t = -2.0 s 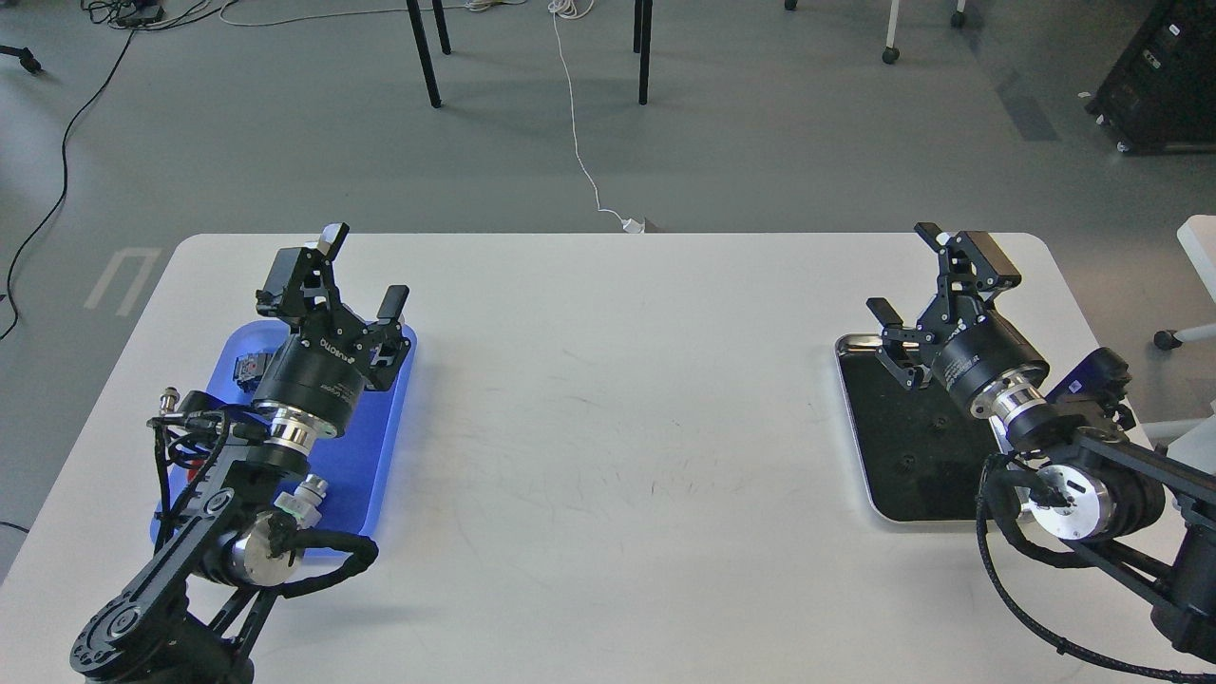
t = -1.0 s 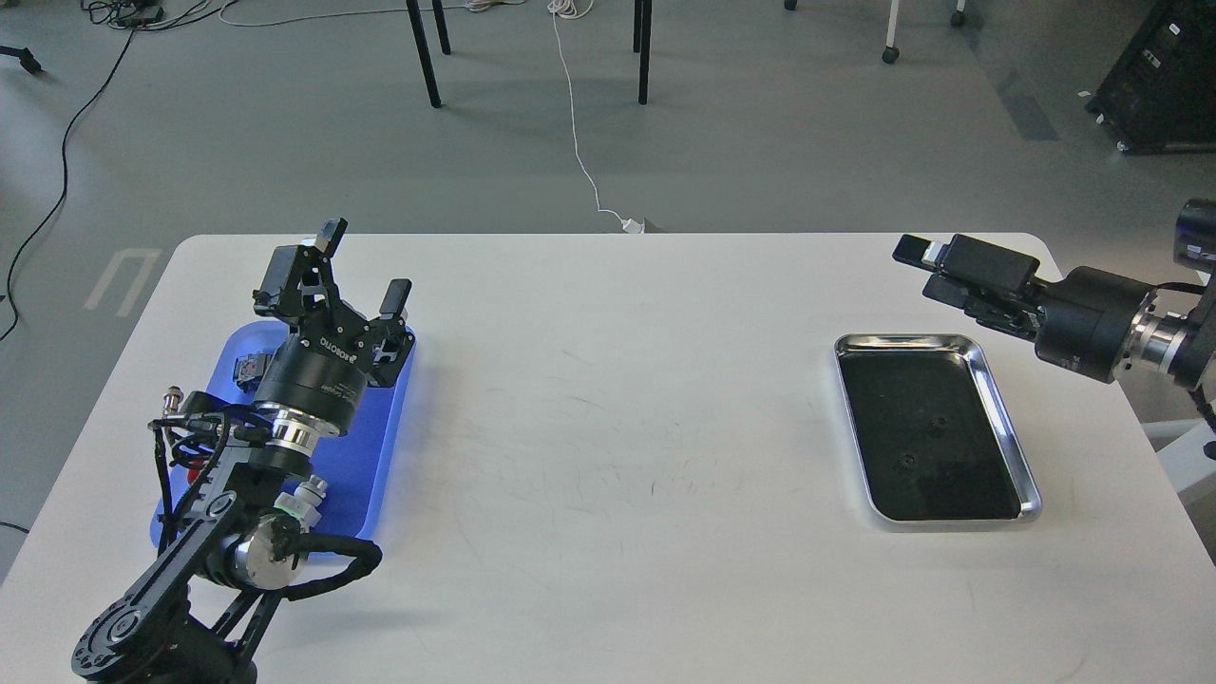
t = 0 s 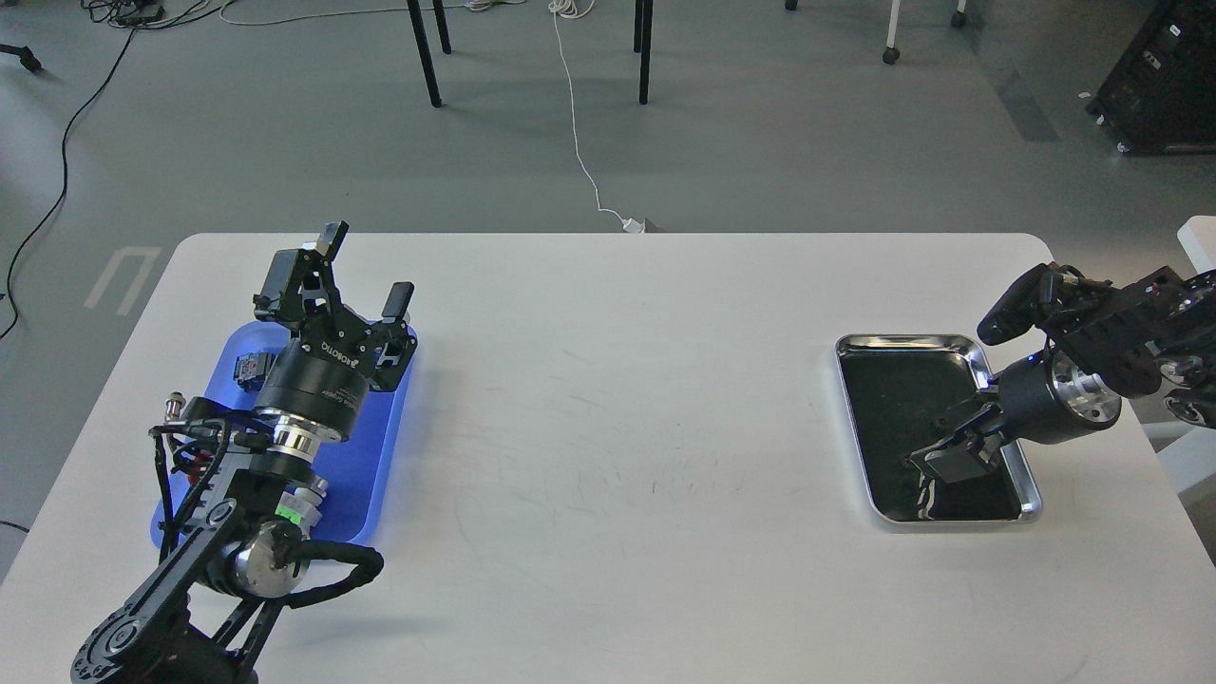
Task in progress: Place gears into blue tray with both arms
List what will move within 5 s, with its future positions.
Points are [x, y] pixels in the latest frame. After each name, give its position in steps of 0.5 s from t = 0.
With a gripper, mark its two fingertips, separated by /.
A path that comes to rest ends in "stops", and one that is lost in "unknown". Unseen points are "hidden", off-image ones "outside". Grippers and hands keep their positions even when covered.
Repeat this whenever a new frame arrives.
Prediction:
small black gear: [908, 462] [908, 462] [908, 462] [908, 462] [907, 459] [817, 441] [682, 449] [617, 458] [622, 461] [623, 462] hidden
robot's right gripper: [922, 461]/[952, 424] [910, 471]/[936, 436] [901, 480]/[923, 449] [905, 474]/[918, 456] [908, 470]/[913, 463] [800, 393]/[806, 386] [658, 440]/[663, 432] [610, 461]/[615, 452] [619, 475]/[627, 462] [615, 490]/[646, 436] [622, 348]/[671, 322]

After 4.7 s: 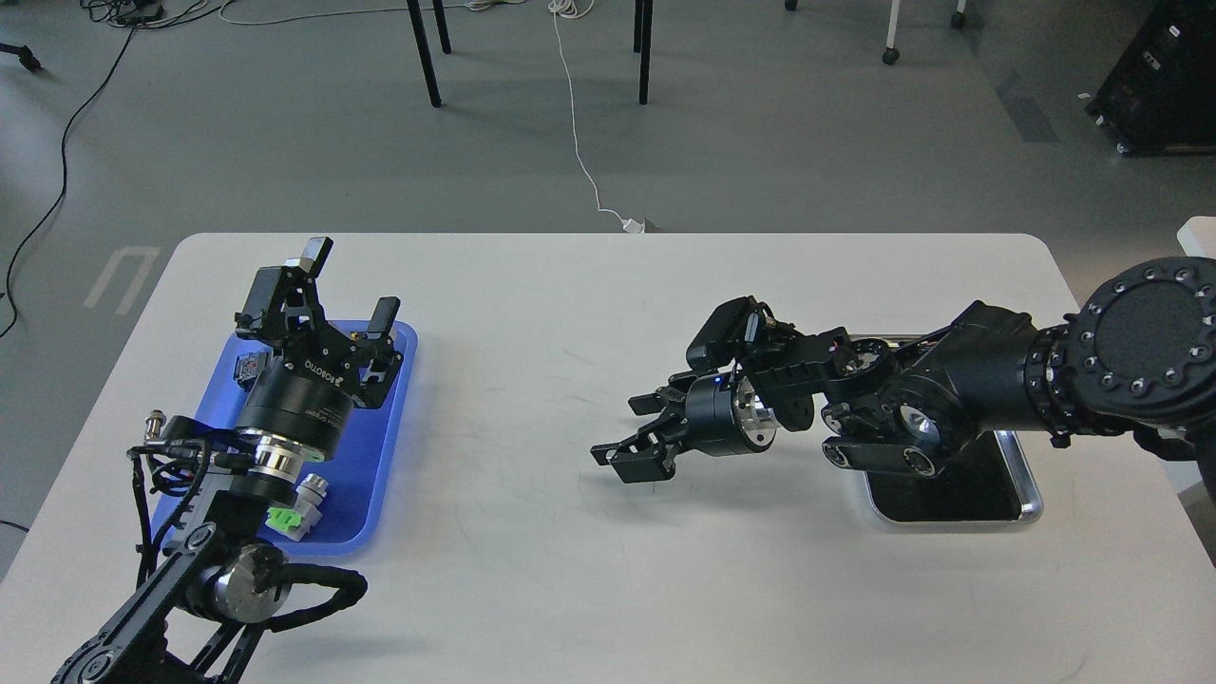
robot's left gripper: [322, 244]/[388, 298] [331, 247]/[396, 300] [334, 251]/[399, 305] [351, 225]/[416, 279] [447, 219]/[490, 274] [686, 336]/[654, 328] [659, 469]/[630, 399] [664, 482]/[644, 419] [641, 494]/[625, 446] [629, 477]/[620, 453] [632, 474]/[628, 464]
robot's right gripper: [599, 460]/[637, 409] [678, 257]/[718, 277] [878, 109]/[852, 184] [945, 149]/[890, 225] [940, 168]/[887, 241] [946, 189]/[893, 260] [947, 199]/[894, 269] [948, 200]/[896, 270] [947, 220]/[895, 288] stops

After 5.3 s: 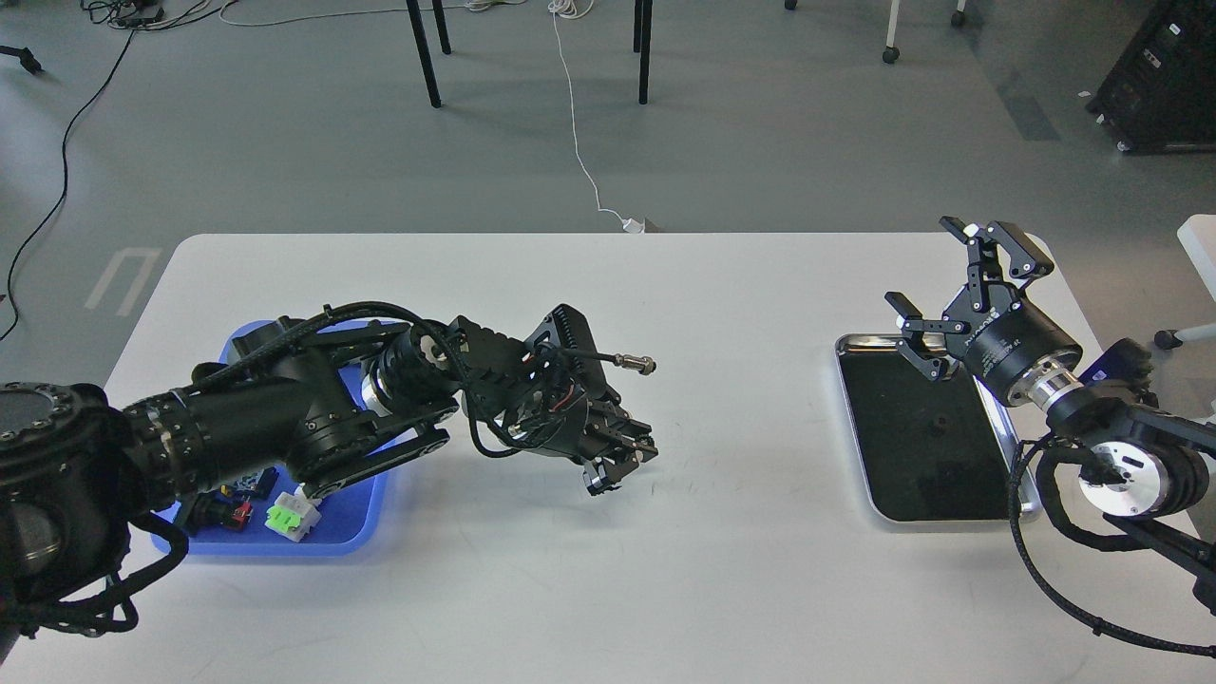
small black gear: [642, 445] [608, 414] [558, 394] [513, 378] [435, 370] [322, 395] [298, 412] [291, 421] [283, 433] stops
robot's left gripper: [650, 457]/[647, 446] [620, 414]/[616, 402] [561, 397]/[557, 385] [526, 388]/[522, 376] [449, 370]/[443, 358] [331, 401]/[324, 389] [307, 425]/[299, 412] [303, 423]/[292, 408] [291, 434]/[270, 408] [341, 382]/[298, 336] [438, 153]/[417, 186]
robot's right gripper: [945, 221]/[893, 289] [949, 213]/[896, 282] [939, 216]/[887, 285] [927, 217]/[875, 286] [925, 227]/[874, 295] [907, 229]/[857, 297] stops

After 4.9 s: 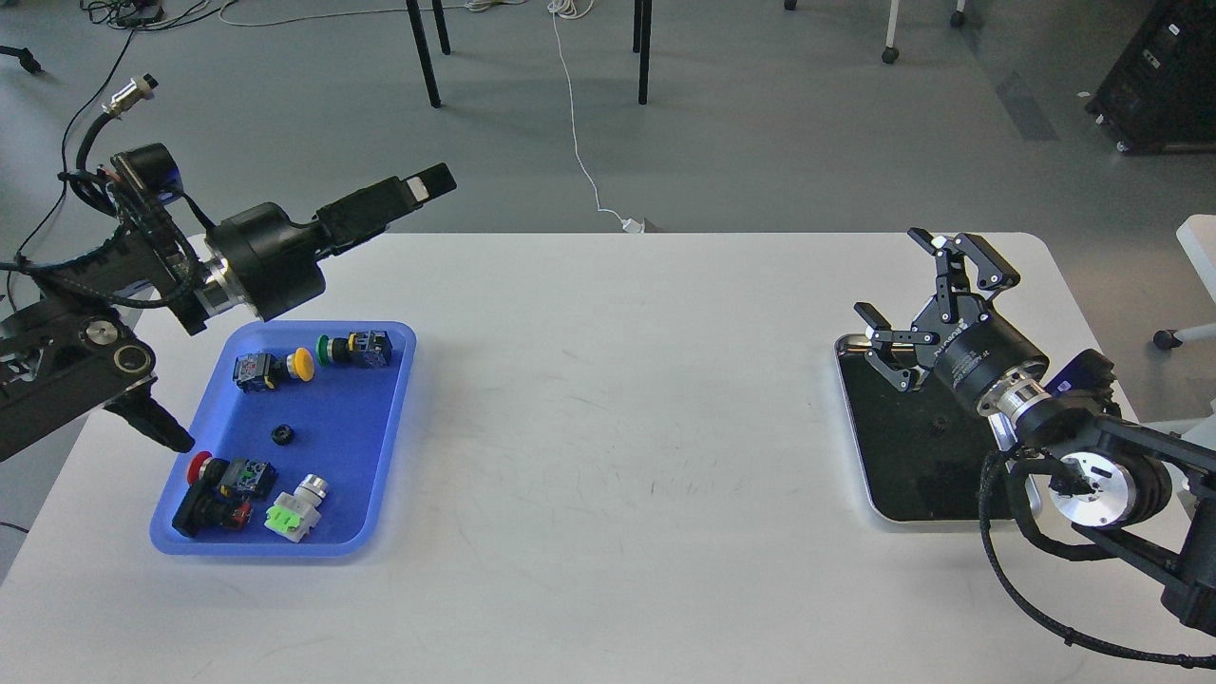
small black gear: [940, 422] [940, 422] [940, 422] [940, 422] [940, 422] [940, 422] hidden hidden hidden [921, 415] [890, 381]
robot's left gripper: [443, 181]/[413, 200] [399, 149]/[419, 207] [366, 185]/[419, 246] [362, 224]/[422, 281] [386, 242]/[447, 298] [378, 234]/[441, 291] stops
robot's right gripper: [913, 232]/[862, 300] [913, 233]/[862, 301] [910, 232]/[860, 300] [913, 221]/[863, 293] [886, 321]/[918, 348] [939, 395]/[991, 359] [931, 423]/[961, 392] [911, 426]/[939, 395] [922, 441]/[947, 416] [935, 432]/[942, 425] [891, 387]/[898, 380]

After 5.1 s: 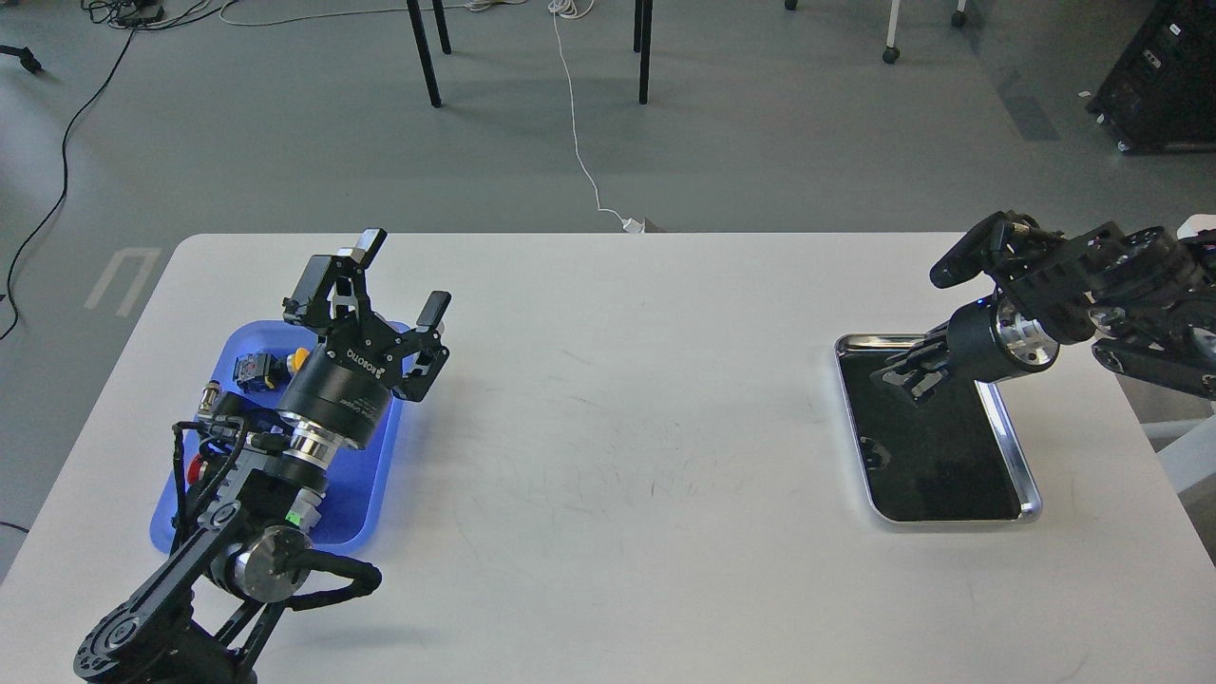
small black gear: [885, 376] [674, 422] [628, 461] stops
robot's left gripper: [377, 236]/[440, 292] [369, 233]/[433, 289] [365, 237]/[429, 293] [364, 238]/[428, 294] [364, 242]/[428, 298] [362, 260]/[425, 314] [331, 257]/[401, 308] [391, 253]/[435, 307] [608, 402]/[566, 364] [600, 459]/[574, 394] [624, 480]/[604, 421]
robot's right gripper: [868, 372]/[876, 365] [663, 427]/[670, 418] [625, 472]/[632, 461] [610, 477]/[647, 429] [645, 325]/[694, 314] [828, 166]/[817, 226] [923, 160]/[860, 224] [904, 234]/[840, 295] [915, 272]/[850, 331] [929, 269]/[865, 329] [937, 267]/[872, 328]

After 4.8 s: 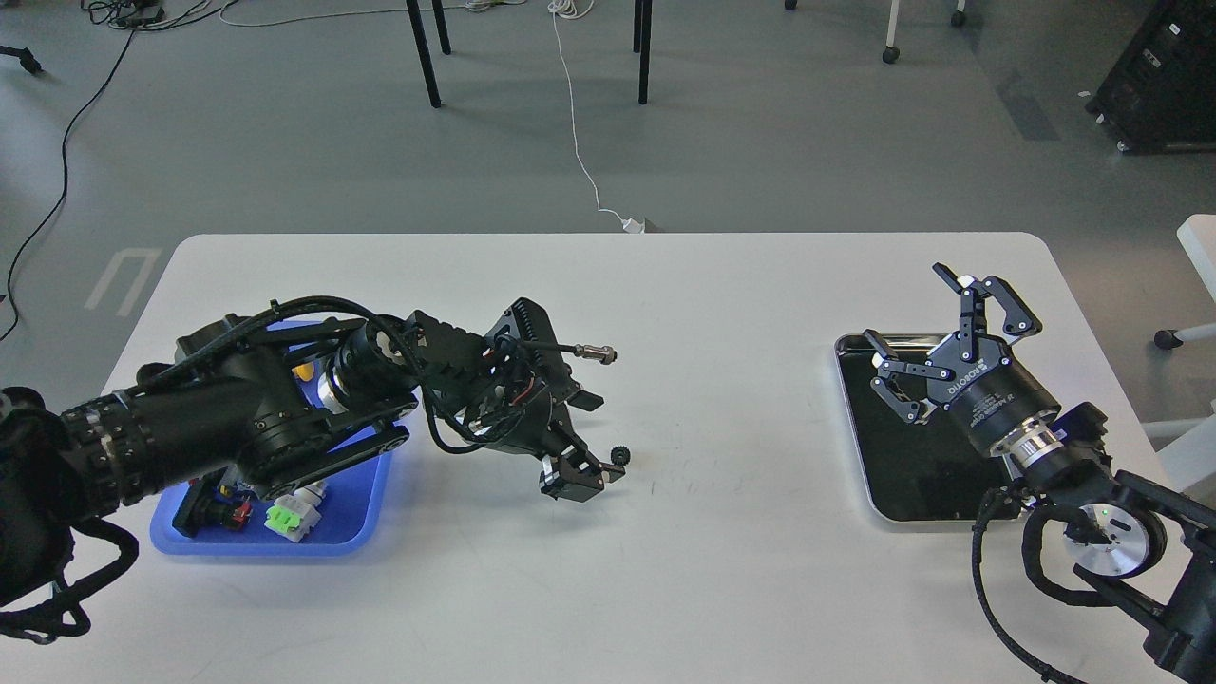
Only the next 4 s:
small black gear: [619, 456] [619, 456] [619, 456] [597, 438] [575, 420] [466, 405] [349, 410] [346, 424] [346, 424]
robot's left gripper: [619, 473]/[597, 411] [634, 482]/[616, 430] [635, 480]/[618, 434] [630, 474]/[621, 450] [620, 462]/[613, 443] [452, 395]/[443, 377] [349, 418]/[336, 401] [350, 413]/[310, 365] [438, 212]/[407, 237]

